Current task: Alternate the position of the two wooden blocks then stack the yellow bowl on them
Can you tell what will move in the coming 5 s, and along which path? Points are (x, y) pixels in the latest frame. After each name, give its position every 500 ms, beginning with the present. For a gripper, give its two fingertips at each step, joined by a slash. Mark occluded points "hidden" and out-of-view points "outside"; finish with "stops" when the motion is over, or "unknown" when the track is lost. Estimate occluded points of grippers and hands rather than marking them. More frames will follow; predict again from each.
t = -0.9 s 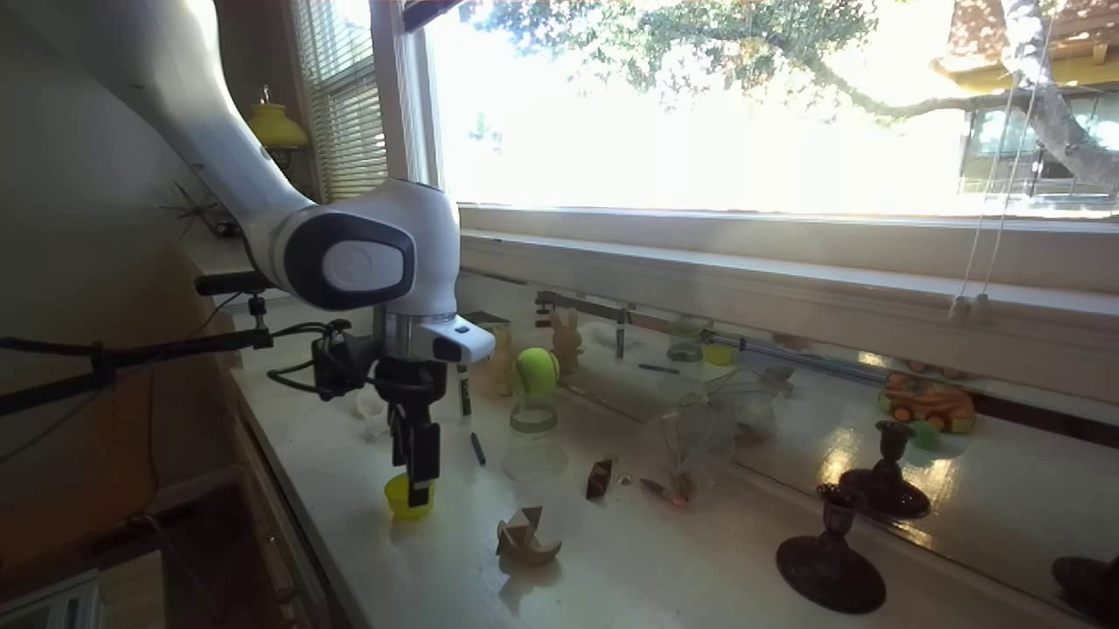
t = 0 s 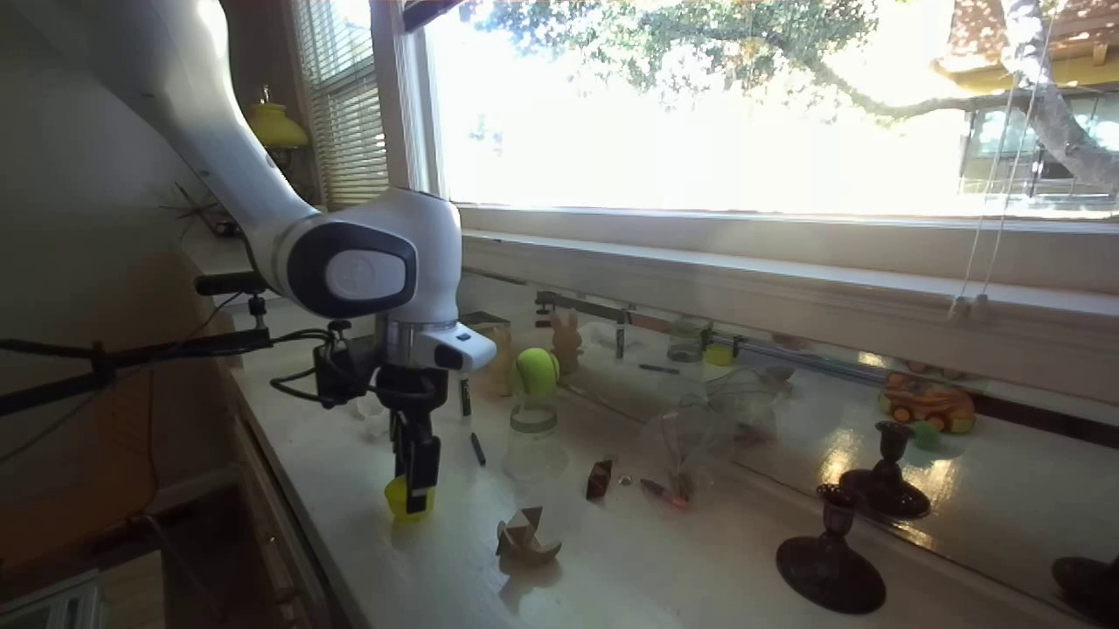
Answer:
yellow bowl: (409, 500) (416, 493) (439, 487) (459, 487) (472, 493) (485, 499) (497, 503) (508, 507) (517, 507) stops
gripper: (416, 509)/(405, 481) (419, 505)/(409, 481) (444, 495)/(436, 468) (465, 502)/(461, 470) (476, 503)/(473, 471) (486, 515)/(483, 482) (500, 517)/(494, 484) (512, 522)/(506, 490) (522, 521)/(514, 489) (524, 520)/(517, 488) (525, 525)/(515, 477)

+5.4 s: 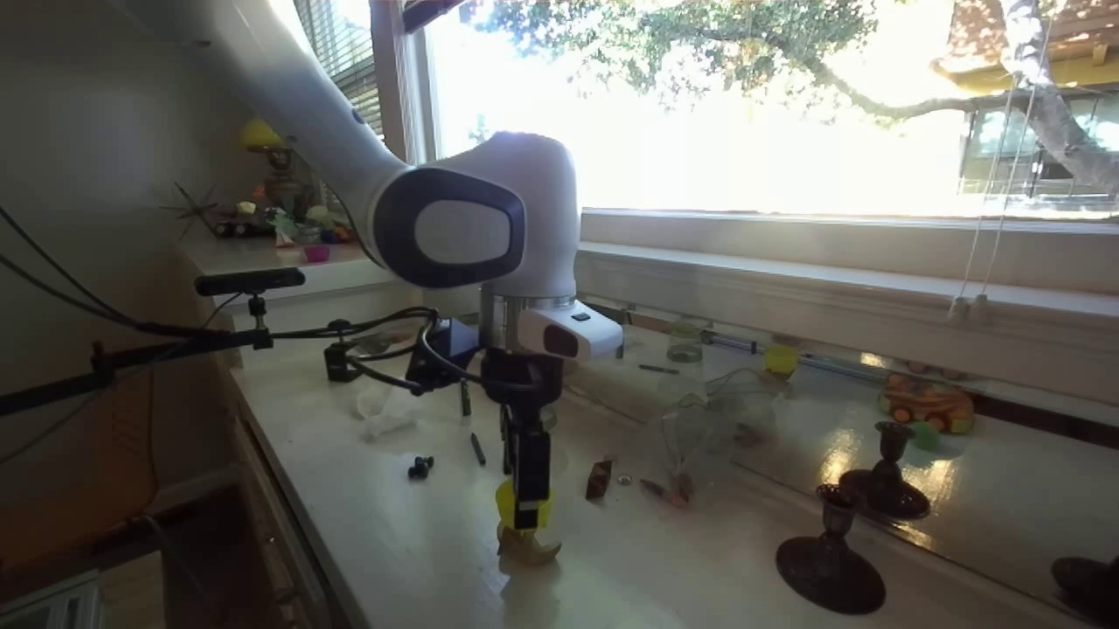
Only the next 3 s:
gripper: (525, 526)/(514, 476) (501, 466)/(483, 435) (453, 401)/(441, 381) (434, 374)/(427, 349) (432, 362)/(410, 342) (411, 358)/(387, 336) (404, 361)/(378, 339)

